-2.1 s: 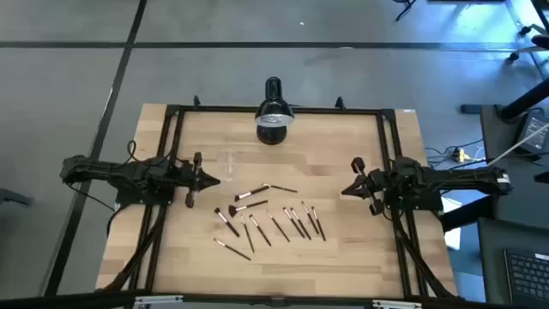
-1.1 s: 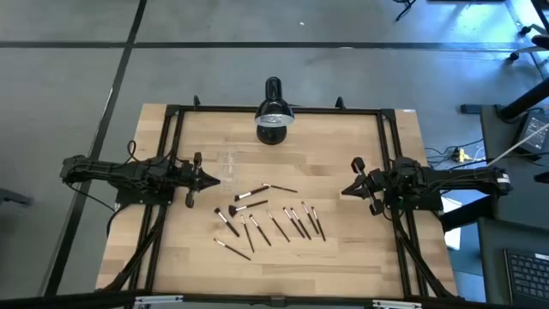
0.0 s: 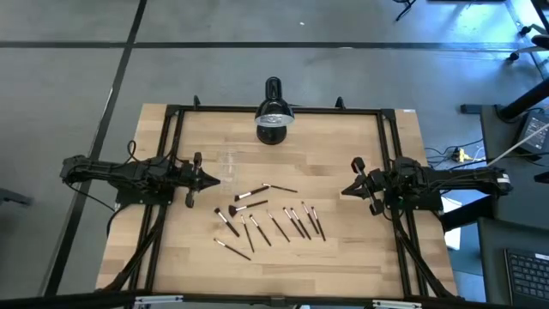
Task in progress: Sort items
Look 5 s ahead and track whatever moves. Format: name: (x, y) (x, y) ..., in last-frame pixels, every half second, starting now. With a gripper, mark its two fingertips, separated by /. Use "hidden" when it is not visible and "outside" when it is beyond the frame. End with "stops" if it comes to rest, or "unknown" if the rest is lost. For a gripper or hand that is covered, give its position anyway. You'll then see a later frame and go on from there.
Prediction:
robot's left gripper: (220, 182)/(220, 182) (220, 182)/(220, 182) (220, 179)/(220, 179) (220, 177)/(220, 178) (218, 169)/(218, 169) (219, 161)/(219, 162) (219, 159)/(219, 159) stops
robot's right gripper: (341, 195)/(340, 194) (341, 195)/(340, 194) (344, 188)/(344, 188) (331, 173)/(331, 171) (298, 175)/(299, 170) (273, 182)/(273, 181) (271, 184)/(271, 183) (270, 187)/(271, 183) (272, 187)/(273, 182) (275, 183)/(275, 182) (273, 182)/(273, 182)

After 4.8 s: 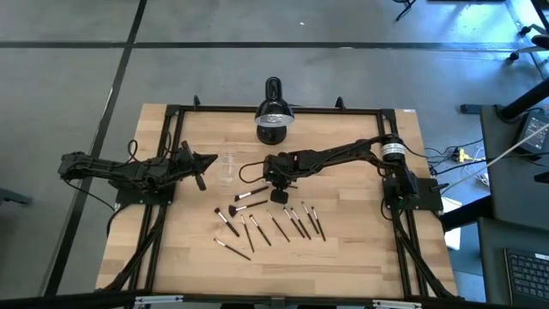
robot's left gripper: (217, 156)/(217, 156) (218, 157)/(218, 157) (218, 157)/(218, 157) (216, 153)/(216, 153) (214, 149)/(214, 149) (214, 149)/(214, 149) (211, 144)/(211, 144) stops
robot's right gripper: (274, 182)/(274, 182) (271, 182)/(271, 181) (270, 180)/(270, 179) (275, 183)/(276, 178) (266, 179)/(267, 174) (285, 187)/(287, 182) (287, 187)/(288, 182) (274, 188)/(275, 183) stops

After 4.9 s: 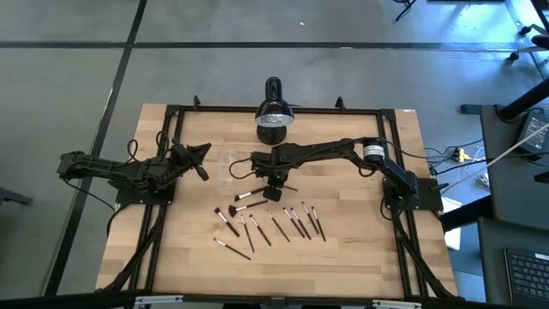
thin black makeup brush: (280, 186) (275, 185) (272, 185) (270, 185) (270, 185) (270, 185) (270, 183) (271, 186) (272, 184) (268, 182) (262, 181)
robot's right gripper: (275, 185)/(275, 183) (268, 181)/(268, 180) (255, 176)/(256, 175) (296, 176)/(296, 174) (277, 177)/(276, 169) (259, 182)/(259, 177) (258, 184)/(258, 177) (261, 185)/(261, 179) (264, 183)/(264, 183) (261, 182)/(261, 182) (245, 175)/(245, 174)

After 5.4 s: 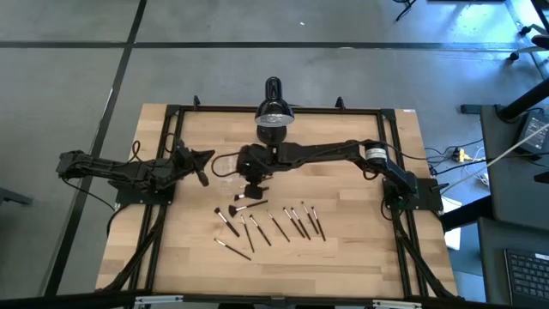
thin black makeup brush: (256, 182) (256, 183) (256, 183) (256, 183) (256, 183) (256, 183) (256, 183) (257, 184) (260, 184) (269, 183) (273, 183)
robot's right gripper: (244, 176)/(245, 175) (282, 178)/(282, 177) (280, 168)/(279, 164) (271, 167)/(271, 161) (258, 169)/(258, 166) (248, 177)/(248, 174) (248, 183)/(247, 180) (250, 187)/(249, 184) (253, 186)/(253, 185) (269, 183)/(269, 182) (270, 184)/(270, 183)

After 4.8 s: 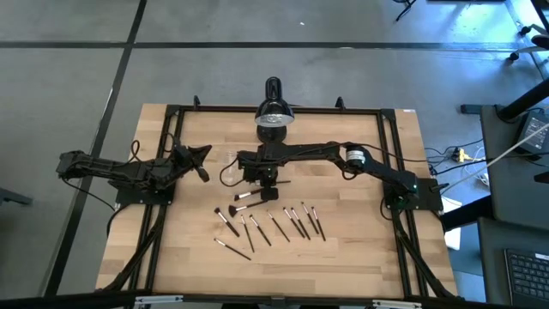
thin black makeup brush: (274, 183) (272, 183) (265, 162) (233, 152) (220, 147) (224, 145) stops
robot's right gripper: (269, 183)/(269, 182) (265, 181)/(265, 180) (257, 160)/(257, 159) (216, 149)/(217, 147) (213, 140)/(213, 139) (220, 140)/(220, 139) (229, 148)/(231, 142) (268, 183)/(268, 179) (269, 204)/(271, 200) (272, 209)/(274, 205) (241, 226)/(242, 223)

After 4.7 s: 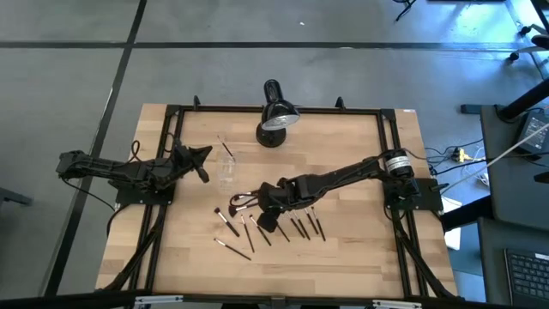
long thin makeup brush: (232, 249) (232, 249) (232, 249) (232, 249) (232, 249) (232, 249) (232, 249) (238, 241) (247, 245) stops
robot's left gripper: (212, 147)/(212, 147) (212, 148)/(213, 148) (212, 148)/(212, 148) (208, 143)/(208, 143) (217, 157)/(218, 157) stops
robot's right gripper: (263, 209)/(266, 206) (237, 218)/(238, 214) (220, 224)/(221, 220) (221, 240)/(220, 235) (222, 238)/(222, 234) (220, 249)/(220, 240) (226, 247)/(227, 235) (236, 244)/(237, 240) (252, 244)/(252, 241) (246, 247)/(246, 240) (241, 248)/(240, 241)

